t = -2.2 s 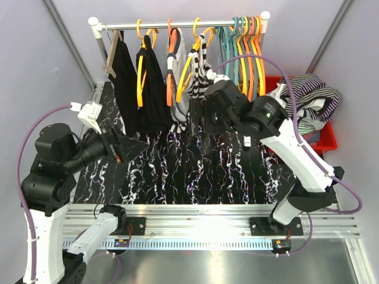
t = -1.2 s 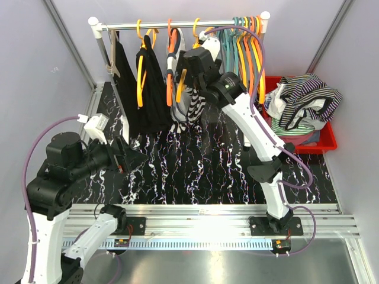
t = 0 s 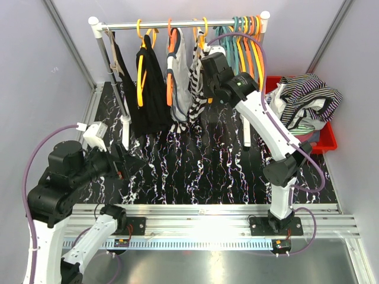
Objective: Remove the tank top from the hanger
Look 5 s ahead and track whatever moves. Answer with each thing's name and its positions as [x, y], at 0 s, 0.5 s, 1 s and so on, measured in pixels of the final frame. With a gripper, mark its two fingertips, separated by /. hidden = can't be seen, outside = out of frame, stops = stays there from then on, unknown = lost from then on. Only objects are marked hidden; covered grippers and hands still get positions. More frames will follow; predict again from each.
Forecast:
black-and-white striped tank top: [196, 86] [195, 87] [196, 87] [196, 87] [198, 87] [211, 96] [232, 129] [244, 175] [226, 180] [225, 180] [222, 179]
yellow hanger: [204, 58] [200, 58] [201, 58] [201, 58] [207, 56] [228, 67] [250, 104] [237, 142] [222, 150] stops
white tank top with navy trim: [179, 82] [179, 82] [179, 82] [179, 82] [179, 83] [180, 86] [182, 93] [183, 95] stops
robot's left gripper: [126, 160]/[144, 161] [124, 159]/[143, 161] [125, 158]/[144, 159] [125, 158]/[143, 159] [127, 158]/[145, 160] [127, 155]/[145, 156] [129, 139]/[147, 143] [143, 125]/[158, 134] [177, 144]/[198, 156] [192, 138]/[206, 144] [191, 136]/[191, 136]
robot's right gripper: [206, 90]/[210, 90] [204, 90]/[207, 90] [203, 84]/[212, 83] [204, 85]/[206, 85] [207, 83]/[210, 82] [224, 92]/[227, 92] [288, 145]/[290, 144] [257, 177]/[258, 175] [242, 176]/[243, 175] [243, 179]/[244, 178] [243, 178]/[244, 177]

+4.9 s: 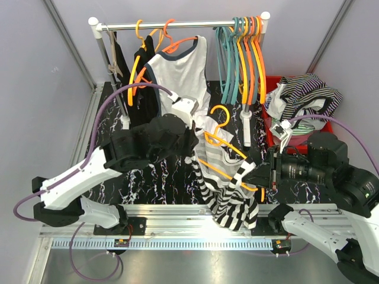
black-and-white striped tank top: [225, 179] [202, 178] [209, 191] [206, 202] [206, 208] [205, 205] [203, 197] [208, 194] [215, 191] [219, 195] [223, 193]
yellow hanger: [223, 151] [222, 152] [215, 159] [199, 184] [191, 191] [185, 181] [178, 153] [179, 150] [172, 153] [153, 145] [144, 141]
robot's left gripper: [196, 139]/[196, 139] [154, 149]/[154, 149] [136, 150]/[153, 154] [145, 181]/[155, 195] [149, 217]/[148, 218] [152, 201]/[152, 202] [164, 175]/[165, 175] [168, 171]/[169, 171] [152, 186]/[153, 187] [126, 177]/[127, 177] [130, 174]/[132, 174]
robot's right gripper: [242, 177]/[244, 177] [252, 183]/[253, 182] [248, 184]/[249, 183] [241, 204]/[241, 203] [238, 204]/[238, 203] [236, 171]/[254, 167] [219, 176]/[236, 174] [193, 173]/[202, 171] [242, 159]/[242, 159] [214, 195]/[223, 194] [210, 202]/[228, 201]

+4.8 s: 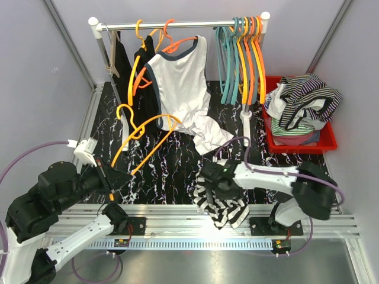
black-and-white striped tank top: [220, 197] [229, 184] [291, 148] [328, 42] [307, 69] [297, 80] [293, 78] stops
yellow hanger: [144, 141] [144, 140] [149, 137] [157, 137] [159, 137] [160, 136] [164, 151] [177, 179] [182, 183] [189, 181] [197, 171]
robot's left gripper: [130, 175]/[131, 175] [130, 175]/[132, 175] [135, 173]/[136, 173] [141, 172]/[142, 173] [142, 175]/[143, 175] [143, 170]/[144, 170] [139, 186]/[140, 186] [139, 220]/[139, 221] [139, 222]/[138, 223] [149, 212]/[149, 213] [144, 198]/[148, 205]
robot's right gripper: [213, 202]/[234, 200] [229, 190]/[230, 190] [286, 152]/[287, 153] [323, 52]/[323, 53] [293, 99]/[294, 100] [316, 56]/[323, 76] [278, 73]/[289, 88] [247, 165]/[252, 154] [239, 180]/[238, 171] [236, 185]/[234, 182] [237, 182]/[237, 181]

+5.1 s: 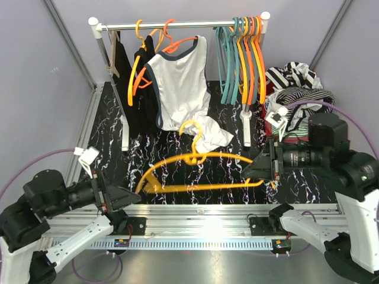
yellow hanger: [199, 166] [247, 91] [235, 61] [231, 57] [225, 57] [222, 57] stops
orange hanger: [166, 57] [166, 57] [166, 57] [167, 58] [166, 58] [166, 57] [166, 57] [166, 57] [166, 58] [169, 59] [174, 58]
robot's left gripper: [132, 192]/[141, 196] [126, 183]/[140, 183] [130, 177]/[145, 177] [133, 174]/[148, 174] [131, 173]/[147, 174] [130, 139]/[151, 142] [140, 79]/[167, 85] [133, 58]/[160, 67] [146, 62]/[168, 73] [156, 75]/[166, 80] [163, 78]/[165, 79]
robot's right gripper: [241, 173]/[242, 171] [268, 113]/[271, 113] [249, 82]/[252, 82] [234, 73]/[237, 73] [230, 79]/[234, 78] [219, 130]/[241, 125] [214, 176]/[233, 172] [215, 181]/[234, 177] stops

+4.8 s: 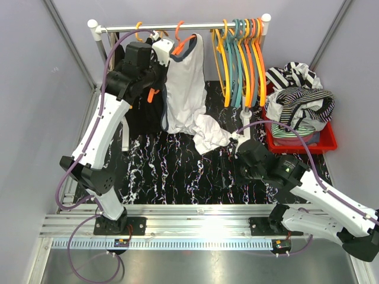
white tank top with navy trim: [190, 97] [191, 94] [187, 110] [180, 139] [174, 162] [172, 165] [170, 162] [167, 162] [175, 168] [179, 173] [180, 175]
orange hanger: [174, 60] [174, 53] [169, 85] [160, 135] [156, 164] [154, 168] [152, 164] [149, 154] [158, 143] [167, 148] [170, 153]
robot's left gripper: [164, 79]/[165, 80] [164, 74]/[166, 74] [162, 86]/[164, 87] [147, 155]/[149, 155] [146, 187]/[147, 187] [143, 186]/[145, 187] [138, 182]/[139, 183] [136, 176]/[138, 177] [148, 162]/[150, 162] [160, 167]/[161, 168] [166, 175]/[168, 175]
robot's right gripper: [215, 183]/[233, 178] [216, 184]/[235, 180] [217, 184]/[235, 180] [210, 173]/[228, 168] [185, 150]/[204, 151] [186, 150]/[201, 153] [200, 152]/[200, 152] [189, 171]/[189, 171] [184, 217]/[190, 212] [174, 169]/[192, 167] [159, 143]/[174, 147]

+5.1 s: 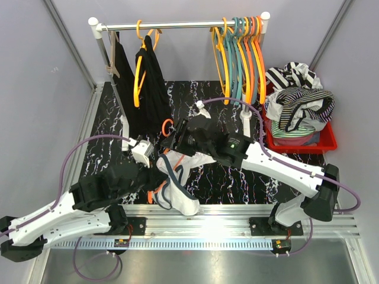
orange hanger: [171, 154] [171, 153] [169, 152] [170, 147] [182, 137] [185, 139] [189, 144] [184, 140] [181, 136] [176, 125] [166, 72]
robot's left gripper: [166, 174]/[167, 175] [165, 174]/[166, 174] [164, 173]/[165, 173] [167, 170]/[168, 171] [154, 172]/[168, 176] [159, 168]/[178, 173] [168, 169]/[186, 176] [168, 167]/[189, 175] [173, 165]/[174, 166] [166, 163]/[168, 163] [166, 98]/[168, 98]
robot's right gripper: [162, 143]/[172, 147] [163, 145]/[172, 150] [166, 141]/[175, 147] [161, 139]/[165, 143] [175, 130]/[179, 133] [174, 134]/[179, 137] [181, 137]/[185, 141] [178, 128]/[181, 132] [175, 125]/[178, 130] [181, 120]/[189, 138] [229, 149]/[234, 161]

